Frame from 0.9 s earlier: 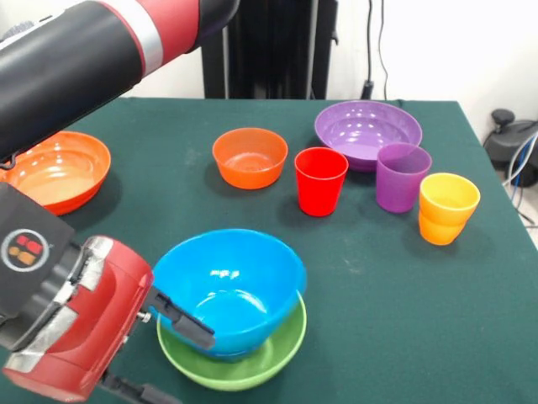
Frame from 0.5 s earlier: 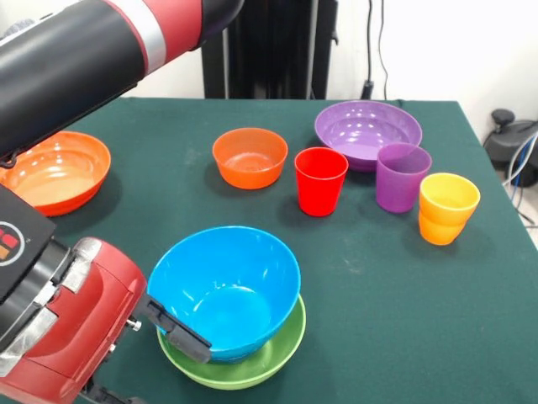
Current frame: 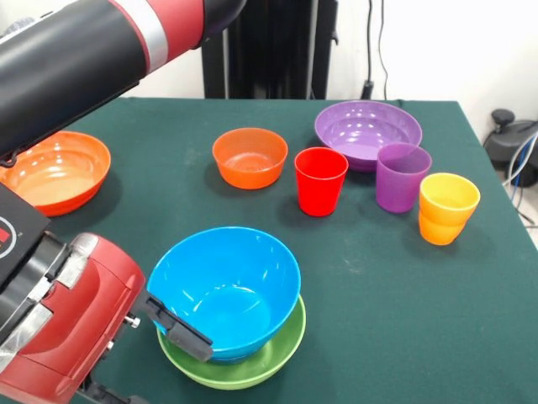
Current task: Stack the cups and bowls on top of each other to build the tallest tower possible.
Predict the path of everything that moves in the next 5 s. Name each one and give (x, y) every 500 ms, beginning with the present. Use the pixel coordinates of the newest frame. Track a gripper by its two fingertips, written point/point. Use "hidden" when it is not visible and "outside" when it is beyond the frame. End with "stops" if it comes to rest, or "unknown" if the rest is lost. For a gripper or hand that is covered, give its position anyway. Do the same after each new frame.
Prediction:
gripper: outside/(197, 362) (158, 357)/(180, 306) (66, 202)/(81, 160) (16, 157)/(31, 122) (82, 210)/(90, 176) (150, 223)/(151, 190) (163, 211)/(162, 180) (103, 173)/(105, 143) (94, 145)/(94, 113) (172, 191)/(166, 155) (226, 283)/(222, 242)

